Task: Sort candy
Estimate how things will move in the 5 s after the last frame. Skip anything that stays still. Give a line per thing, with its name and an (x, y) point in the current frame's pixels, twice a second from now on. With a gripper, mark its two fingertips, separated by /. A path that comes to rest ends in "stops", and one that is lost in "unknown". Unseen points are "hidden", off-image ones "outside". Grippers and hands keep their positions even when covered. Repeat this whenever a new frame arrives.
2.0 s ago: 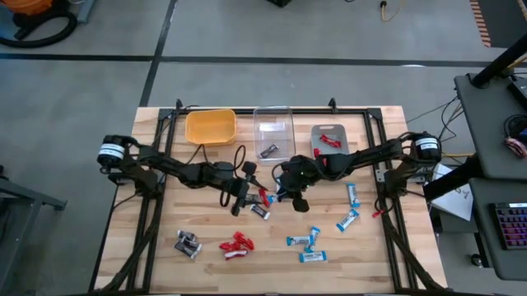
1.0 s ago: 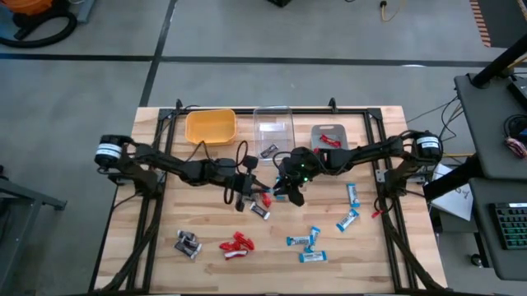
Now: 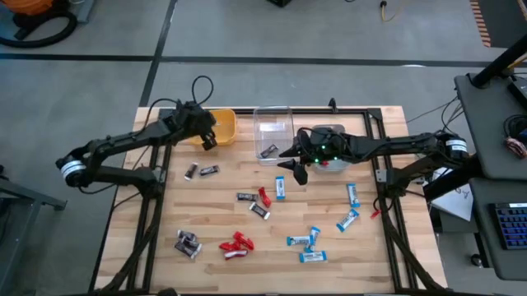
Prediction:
blue and white candy bar: (352, 195) (352, 195) (352, 195) (352, 195) (352, 195) (352, 195) (352, 195) (340, 195) (319, 196) (301, 197) (295, 197)
robot's left gripper: (212, 124)/(212, 124) (207, 121)/(209, 124) (231, 140)/(232, 143) (244, 153)/(244, 157) (244, 153)/(244, 157) (244, 153)/(244, 157) (244, 153)/(244, 157) (244, 153)/(244, 157) (248, 165)/(247, 169) (265, 173)/(263, 180) (278, 180)/(274, 190)
robot's right gripper: (278, 163)/(279, 156) (277, 165)/(278, 158) (286, 176)/(289, 171) (315, 202)/(319, 199) (347, 201)/(355, 196) (349, 200)/(358, 195) (347, 202)/(355, 198) (347, 203)/(349, 201) (324, 202)/(325, 201) (299, 201)/(299, 201) (291, 199)/(291, 199)

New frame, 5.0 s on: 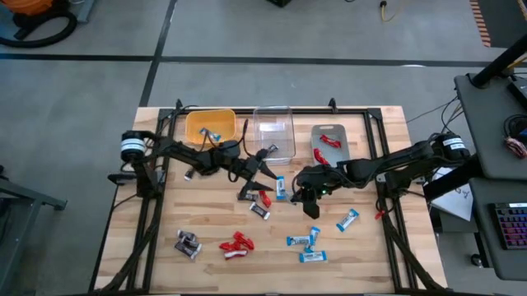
robot's left gripper: (278, 180)/(274, 190) (285, 189)/(279, 197) (285, 186)/(281, 194) (284, 188)/(284, 189) (279, 185)/(279, 185) (241, 144)/(241, 144) (206, 117)/(206, 117) (206, 120)/(208, 122) (211, 120)/(215, 124) (239, 143)/(240, 149) (236, 168)/(237, 174)
robot's right gripper: (291, 199)/(291, 199) (289, 196)/(289, 196) (290, 197)/(290, 196) (289, 195)/(289, 194) (290, 189)/(291, 184) (292, 182)/(294, 175) (292, 181)/(294, 174) (291, 180)/(294, 173) (291, 181)/(294, 173) (285, 187)/(287, 180) (272, 197)/(275, 189)

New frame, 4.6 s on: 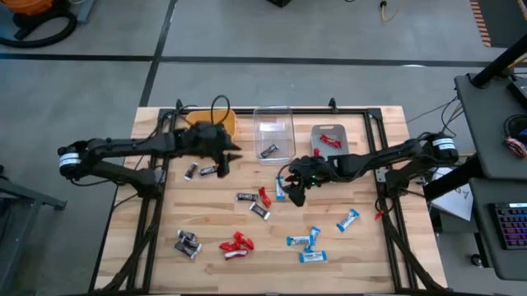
red candy bar: (264, 197) hidden hidden hidden (262, 197) hidden hidden hidden (329, 146) stops
robot's left gripper: (240, 150)/(241, 156) (234, 169)/(235, 174) (233, 169)/(233, 175) (233, 170)/(234, 175) (235, 172)/(236, 178) (236, 180)/(236, 186) (237, 184)/(237, 190) (239, 187)/(238, 198) (244, 192)/(242, 203) (246, 192)/(246, 202) (246, 196)/(246, 198)
robot's right gripper: (281, 188)/(284, 181) (268, 199)/(271, 192) (263, 198)/(267, 191) (264, 198)/(267, 192) (264, 197)/(265, 196) (296, 155)/(297, 153) (325, 134)/(327, 133) (327, 138)/(331, 135) (323, 139)/(331, 134) (321, 143)/(329, 137) (320, 143)/(328, 138)

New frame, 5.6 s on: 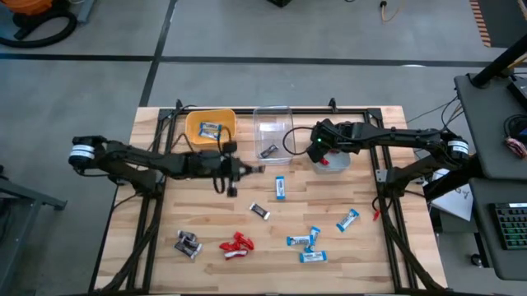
dark brown candy bar: (254, 169) (263, 137) (269, 129) (271, 133) (273, 137) stops
robot's left gripper: (255, 168)/(255, 170) (262, 132)/(262, 134) (268, 129)/(269, 131) (267, 126)/(269, 133) (264, 139)/(265, 147) (249, 150)/(249, 159) (245, 155)/(245, 163) stops
robot's right gripper: (318, 143)/(326, 138) (316, 146)/(323, 141) (316, 150)/(324, 144) (316, 152)/(324, 146) (316, 162)/(323, 156) (328, 189)/(331, 180) (349, 222)/(346, 211) (350, 227)/(347, 216) (349, 227)/(345, 218) (345, 225)/(344, 222) (336, 221)/(336, 221)

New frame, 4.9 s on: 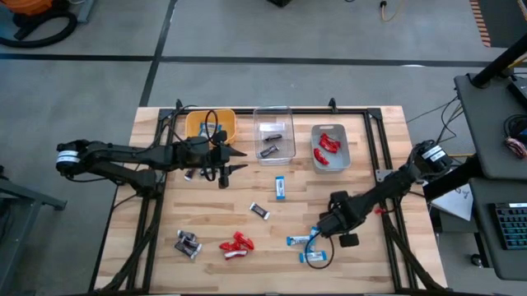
robot's left gripper: (246, 156)/(247, 164) (246, 156)/(247, 164) (247, 167)/(247, 176) (262, 183)/(262, 187) (284, 193)/(284, 194) (298, 201)/(298, 201) (302, 209)/(302, 209) (303, 213)/(303, 213) (302, 212)/(302, 212) (302, 211)/(302, 211) (300, 203)/(300, 203)
robot's right gripper: (340, 223)/(340, 223) (315, 210)/(315, 210) (313, 208)/(313, 208) (326, 202)/(326, 202) (327, 200)/(328, 200) (327, 200)/(328, 200) (326, 205)/(331, 202) (320, 206)/(328, 201) (311, 209)/(318, 203) (312, 208)/(315, 206) (312, 203)/(313, 203)

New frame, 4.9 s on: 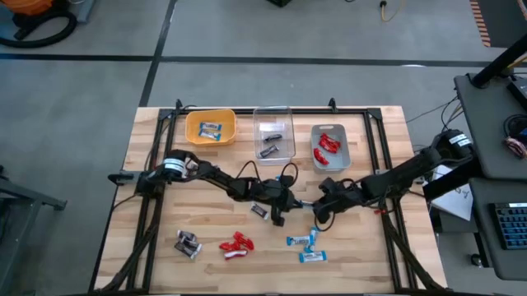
blue and white candy bar: (307, 205) (303, 184) (287, 181) (271, 171) (266, 168) (262, 161) (258, 151) hidden hidden hidden hidden
robot's left gripper: (302, 206)/(302, 206) (282, 192)/(282, 192) (258, 171)/(258, 173) (267, 164)/(267, 175) (268, 160)/(267, 171) (268, 164)/(268, 164) (265, 152)/(265, 154) (225, 129)/(226, 130) (200, 122)/(201, 123) stops
robot's right gripper: (313, 205)/(313, 205) (306, 184)/(307, 184) (291, 180)/(292, 179) (277, 170)/(277, 169) (271, 168)/(272, 167) (271, 168)/(272, 166) (276, 158)/(281, 150) stops

